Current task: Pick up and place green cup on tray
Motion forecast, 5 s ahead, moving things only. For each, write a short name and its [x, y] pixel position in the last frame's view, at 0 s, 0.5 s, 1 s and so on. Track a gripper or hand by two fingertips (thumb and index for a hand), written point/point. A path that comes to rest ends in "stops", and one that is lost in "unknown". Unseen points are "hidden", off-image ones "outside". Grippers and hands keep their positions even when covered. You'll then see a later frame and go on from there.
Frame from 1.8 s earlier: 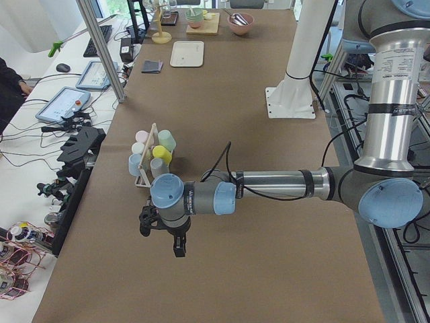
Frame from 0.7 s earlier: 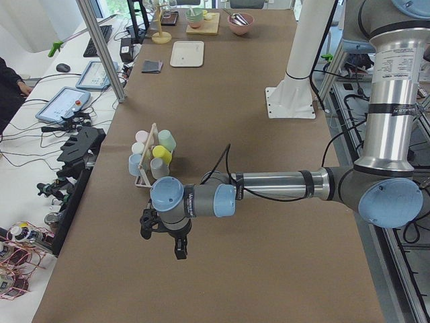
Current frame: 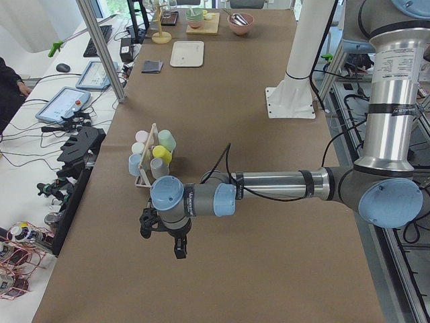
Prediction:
robot's left gripper: [183, 251]/[184, 226] [182, 251]/[184, 226] [182, 253]/[183, 227] [183, 254]/[184, 229] [180, 249]/[181, 224] [178, 213]/[180, 190] [185, 175]/[186, 156] [195, 146]/[199, 130] [196, 126]/[202, 112] [201, 113]/[213, 104] [202, 110]/[217, 115]
robot's right gripper: outside outside outside [205, 8]/[207, 1] [198, 18]/[198, 12] [187, 28]/[188, 23] [188, 34]/[189, 29] [190, 38]/[190, 34] [191, 42]/[191, 37] stops

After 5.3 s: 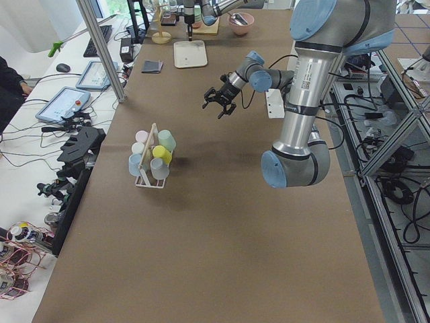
cream tray: [190, 54] [190, 55] [190, 62] [189, 73] [188, 85] [190, 93] [192, 100] stops
robot's left gripper: [202, 107]/[216, 118] [194, 101]/[203, 116] [178, 115]/[185, 129] [175, 135]/[181, 148] [177, 138]/[182, 151] [178, 136]/[182, 148] [175, 135]/[179, 147] [168, 133]/[172, 144] [166, 135]/[169, 147] [164, 134]/[167, 144] [159, 131]/[162, 140]
robot's right gripper: [191, 40]/[191, 40] [191, 40]/[191, 40] [188, 40]/[188, 40] [188, 48]/[188, 48] [193, 64]/[193, 63] [199, 74]/[199, 73] [202, 76]/[202, 76] [196, 68]/[197, 66] [187, 45]/[188, 38] [189, 19]/[189, 12] [202, 2]/outside

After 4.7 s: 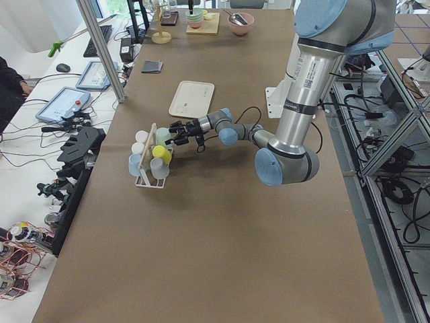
green cup: [164, 138] [159, 132] [160, 120] [165, 105] [169, 91] [178, 89] [184, 84] [189, 75] [192, 78] [192, 83] [192, 87]
robot's left gripper: [162, 133]/[164, 142] [158, 127]/[160, 136] [160, 121]/[162, 131] [165, 110]/[166, 122] [167, 84]/[169, 98] [173, 85]/[180, 95] [177, 82]/[187, 85] [186, 75]/[196, 74] [190, 80]/[200, 77] [189, 86]/[198, 82] [187, 89]/[196, 85]
robot's right gripper: [195, 9]/[196, 3] outside outside outside outside outside outside outside outside outside outside

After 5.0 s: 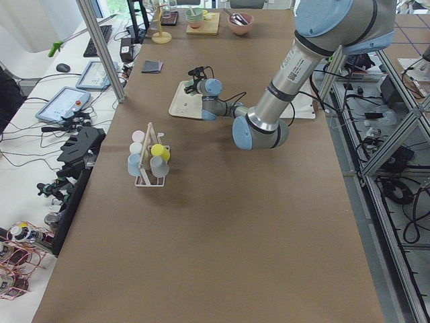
person's hand: outside outside [31, 90]/[28, 95] [29, 92]/[27, 97] [28, 94]/[26, 99] [28, 94]/[26, 99] [28, 94]/[26, 100] [28, 95]/[24, 101] stops

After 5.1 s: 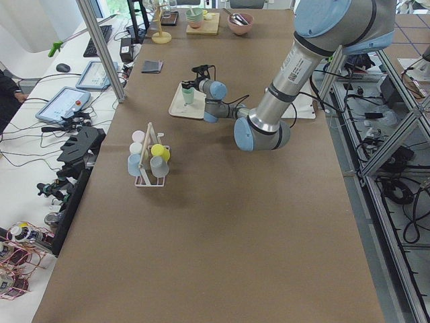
robot's left gripper: [183, 77]/[197, 74] [172, 56]/[185, 53] [147, 66]/[161, 63] [127, 120]/[140, 109] [136, 178]/[142, 158] [156, 205]/[156, 183] [161, 212]/[163, 189] [168, 228]/[171, 204] [176, 247]/[179, 222] [178, 251]/[181, 225] [179, 254]/[182, 228]

